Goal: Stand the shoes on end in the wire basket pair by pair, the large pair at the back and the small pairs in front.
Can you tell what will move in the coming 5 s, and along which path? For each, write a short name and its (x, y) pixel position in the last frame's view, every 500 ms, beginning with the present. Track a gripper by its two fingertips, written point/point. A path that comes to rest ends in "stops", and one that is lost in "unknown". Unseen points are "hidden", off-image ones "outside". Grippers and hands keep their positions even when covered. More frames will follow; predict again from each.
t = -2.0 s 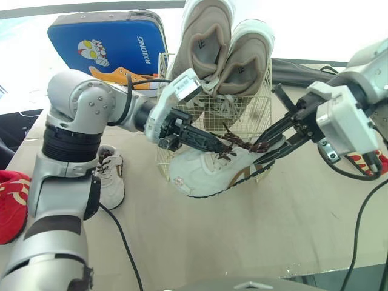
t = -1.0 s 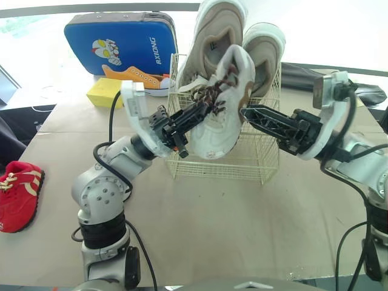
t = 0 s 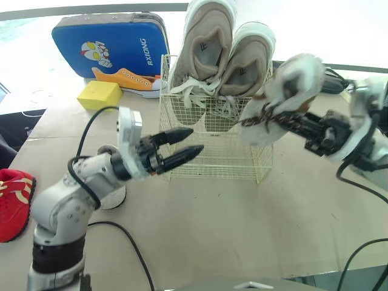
white sneaker with brown laces: (281, 100) (275, 93) (253, 114) (250, 112) (252, 112) (252, 112) (252, 112) (254, 112) (258, 113) stops
white sneaker with brown laces: (111, 176) (111, 176) (111, 176) (111, 176) (111, 176) (111, 176) (109, 177) (111, 176) (121, 158) (151, 104) (197, 71)
red sneaker: (363, 158) (363, 158) (363, 158) (366, 158) (366, 158) (363, 158) (363, 158) (365, 159) (368, 161) stops
red sneaker: (13, 204) (13, 204) (13, 204) (16, 199) (13, 202) (13, 202) (13, 202) (16, 200) (18, 194) (16, 194) (21, 194)
left gripper: (193, 130)/(204, 147) (201, 161)/(211, 186) (200, 154)/(212, 179) (190, 149)/(201, 173) (188, 144)/(199, 166) (138, 150)/(146, 159) (103, 164)/(99, 169) (106, 166)/(100, 171) (118, 159)/(114, 163) (145, 113)/(140, 120) (188, 81)/(186, 91)
right gripper: (271, 113)/(268, 117) (279, 99)/(273, 113) (258, 117)/(253, 129) (258, 110)/(249, 140) (304, 105)/(289, 135) (263, 126)/(252, 169) (246, 145)/(242, 196) (252, 151)/(248, 204) (256, 151)/(252, 202) (268, 142)/(258, 187) (283, 134)/(264, 172)

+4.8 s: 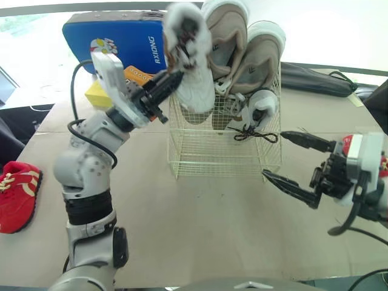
white sneaker with brown laces: (189, 58) (210, 91) (209, 107) (203, 109) (202, 109) (203, 109) (203, 109) (202, 109) stops
red sneaker: (368, 161) (372, 163) (369, 161) (366, 158) (365, 157) (365, 157) (366, 157) (364, 147) (341, 131) (286, 135) (245, 144)
red sneaker: (18, 196) (26, 190) (21, 194) (18, 200) (18, 201) (19, 201) (19, 201) (18, 202) (15, 204) stops
left gripper: (184, 72)/(178, 82) (194, 95)/(198, 105) (190, 119)/(197, 134) (253, 142)/(262, 164) (276, 146)/(286, 170) (279, 147)/(289, 170) (279, 144)/(289, 168) (268, 141)/(277, 163) (239, 130)/(243, 145) (225, 124)/(227, 130) (233, 133)/(236, 139)
right gripper: (280, 133)/(262, 172) (288, 134)/(266, 172) (300, 135)/(276, 163) (370, 154)/(343, 174) outside (374, 165)/(370, 166) (375, 163)/(372, 165) (377, 155)/(373, 158) (368, 134)/(363, 142) (318, 119)/(316, 131) (264, 114)/(269, 125)

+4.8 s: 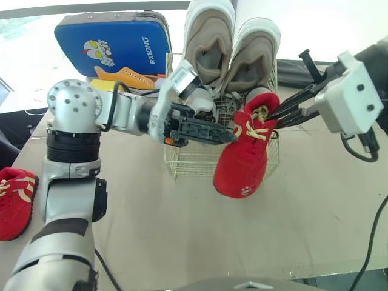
red sneaker: (247, 145) (242, 141) (238, 136) (226, 133) (215, 125) (213, 130) (224, 137) (240, 137) (255, 137) (256, 142) (254, 146)
left gripper: (233, 132)/(237, 139) (231, 134)/(235, 139) (229, 135)/(234, 139) (220, 138)/(225, 141) (210, 132)/(214, 135) (207, 135)/(212, 141) (202, 147)/(208, 157) (193, 157)/(200, 172) (183, 167)/(191, 188) (178, 168)/(187, 190) (116, 168)/(118, 183)
right gripper: (267, 118)/(271, 127) (260, 109)/(265, 123) (253, 99)/(260, 118) (261, 114)/(267, 132) (247, 125)/(248, 143) (233, 126)/(232, 142) (243, 129)/(241, 143) (260, 132)/(255, 144) (277, 135)/(270, 145) (284, 140)/(276, 158) (274, 126)/(271, 164)

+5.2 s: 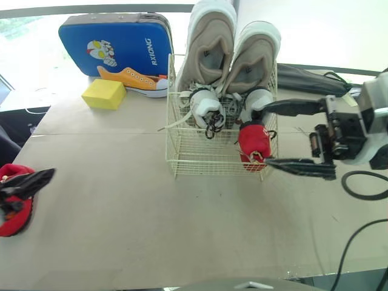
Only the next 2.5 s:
white sneaker with brown laces: (255, 111) (255, 111) (259, 111) (256, 111) (261, 111) (268, 112)
white sneaker with brown laces: (205, 110) (202, 110) (209, 111) (206, 110) (211, 111) (217, 112)
red sneaker: (254, 146) (252, 146) (258, 147) (255, 146) (260, 147) (266, 147)
red sneaker: (15, 201) (12, 204) (32, 207) (144, 125) (202, 108) (214, 124)
left gripper: (56, 169)/(51, 178) outside (25, 209)/(22, 213) (138, 133)/(135, 139) (189, 112)/(190, 120) (194, 122)/(199, 132)
right gripper: (261, 109)/(264, 161) (235, 127)/(244, 183) (240, 135)/(248, 191) (270, 136)/(265, 182) (286, 136)/(274, 179) (290, 136)/(277, 179)

